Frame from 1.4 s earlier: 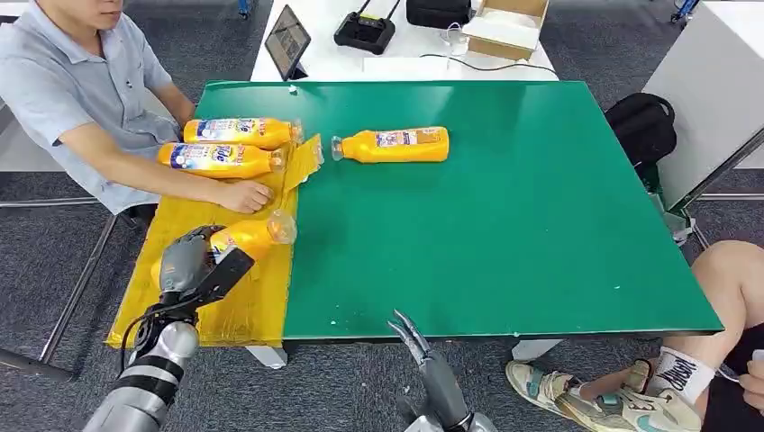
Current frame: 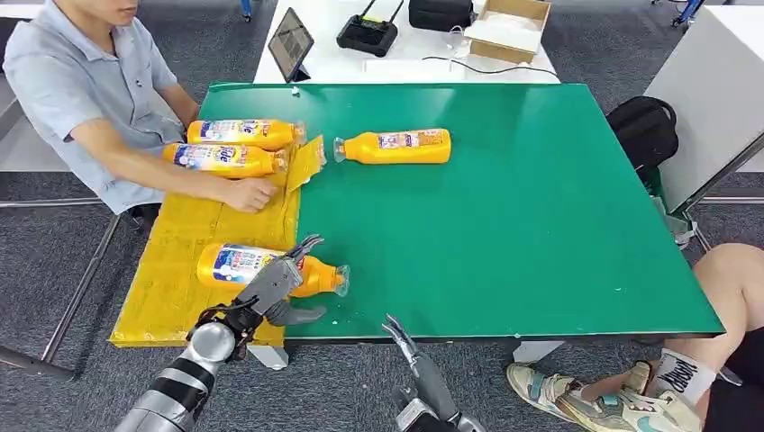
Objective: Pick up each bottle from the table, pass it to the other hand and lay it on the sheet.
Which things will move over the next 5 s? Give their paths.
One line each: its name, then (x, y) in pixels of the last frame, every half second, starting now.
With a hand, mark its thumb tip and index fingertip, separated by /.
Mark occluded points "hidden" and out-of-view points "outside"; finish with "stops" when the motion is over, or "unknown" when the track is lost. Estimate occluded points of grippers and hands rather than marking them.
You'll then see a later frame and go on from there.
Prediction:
orange detergent bottle: (270, 270) (270, 270) (270, 270) (258, 267) (233, 244) (212, 194) stops
orange detergent bottle: (393, 144) (417, 184) (441, 223) (423, 258) (413, 279) (412, 277) (408, 269) (408, 265) (407, 261) (405, 260) (399, 260)
left robot hand: (325, 311)/(321, 237) (307, 282)/(266, 205) (289, 253)/(211, 173) (282, 264)/(196, 191) (282, 272)/(194, 201) (298, 270)/(219, 197) (313, 265)/(238, 191) (314, 267)/(244, 195) (303, 273)/(234, 203) stops
right robot hand: (405, 393)/(383, 325) (400, 393)/(392, 316) (395, 394)/(400, 308) (431, 360)/(443, 285) (455, 335)/(468, 268) (448, 313)/(457, 248) (425, 295)/(429, 231) (417, 292)/(417, 235) (414, 285)/(407, 242) (410, 283)/(403, 242) (406, 288)/(400, 240)
human hand (seated man's right hand) on the left: (270, 184)/(277, 192) (331, 204)/(333, 221) (392, 224)/(389, 251) (343, 248)/(343, 279) (292, 237)/(291, 266) (242, 166)/(238, 188) (155, 98)/(162, 111) outside outside outside outside
human hand (seated man's left hand) on the right: outside outside outside outside outside outside outside outside (146, 137)/(148, 149) (59, 125)/(51, 135) (39, 130)/(29, 139)
onlooker's hand: outside outside outside outside outside (756, 230)/(742, 245) (756, 245)/(741, 260) outside outside outside outside

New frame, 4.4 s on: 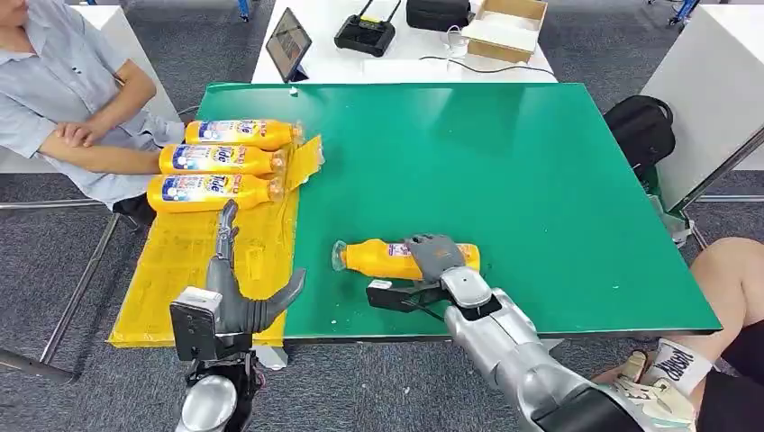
orange detergent bottle: (407, 259) (395, 264) (416, 244) (394, 221) (350, 214) (310, 229) (299, 243) (289, 257) (276, 273) (266, 285) (266, 286)
left robot hand: (301, 271)/(232, 202) (300, 272)/(234, 204) (296, 280)/(235, 217) (328, 313)/(286, 235) (350, 327)/(312, 245) (343, 311)/(292, 243) (337, 304)/(283, 248) (331, 298)/(275, 253) (319, 299)/(266, 258) (309, 300)/(259, 263) (309, 300)/(258, 264)
right robot hand: (412, 282)/(406, 241) (402, 290)/(393, 243) (420, 278)/(428, 229) (394, 256)/(413, 208) (350, 249)/(373, 202) (312, 266)/(332, 218) (304, 281)/(319, 229) (298, 296)/(306, 239) (296, 308)/(289, 248) (294, 317)/(276, 255) (294, 317)/(276, 257)
human hand (seated man's left hand) on the right: (64, 124)/(56, 134) (39, 129)/(30, 138) (38, 134)/(28, 143) (43, 132)/(32, 142) (51, 126)/(41, 137) (71, 126)/(63, 138) (107, 139)/(98, 152) (136, 149)/(128, 163) (143, 146)/(139, 160) (146, 144)/(142, 156) (136, 147)/(130, 159)

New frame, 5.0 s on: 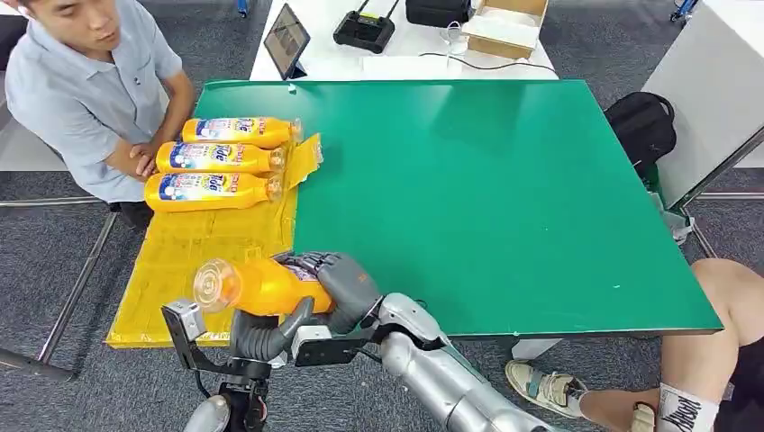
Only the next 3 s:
orange detergent bottle: (266, 286) (229, 260) (193, 247) (201, 253) (217, 252) (245, 259) (253, 263)
left robot hand: (309, 300)/(258, 264) (263, 267)/(207, 248) (232, 253)/(170, 244) (229, 266)/(210, 230) (235, 271)/(237, 225) (257, 282)/(275, 229) (294, 273)/(301, 223)
right robot hand: (294, 317)/(276, 257) (319, 352)/(316, 272) (376, 363)/(382, 287) (403, 383)/(408, 308) (401, 382)/(400, 306) (393, 370)/(384, 300) (384, 371)/(380, 298)
human hand (seated man's left hand) on the right: (136, 147)/(130, 159) (137, 109)/(138, 130) (138, 41)/(130, 63) (134, 25)/(122, 45) (178, 69)/(186, 76) (220, 110)/(246, 105) (218, 110)/(245, 105)

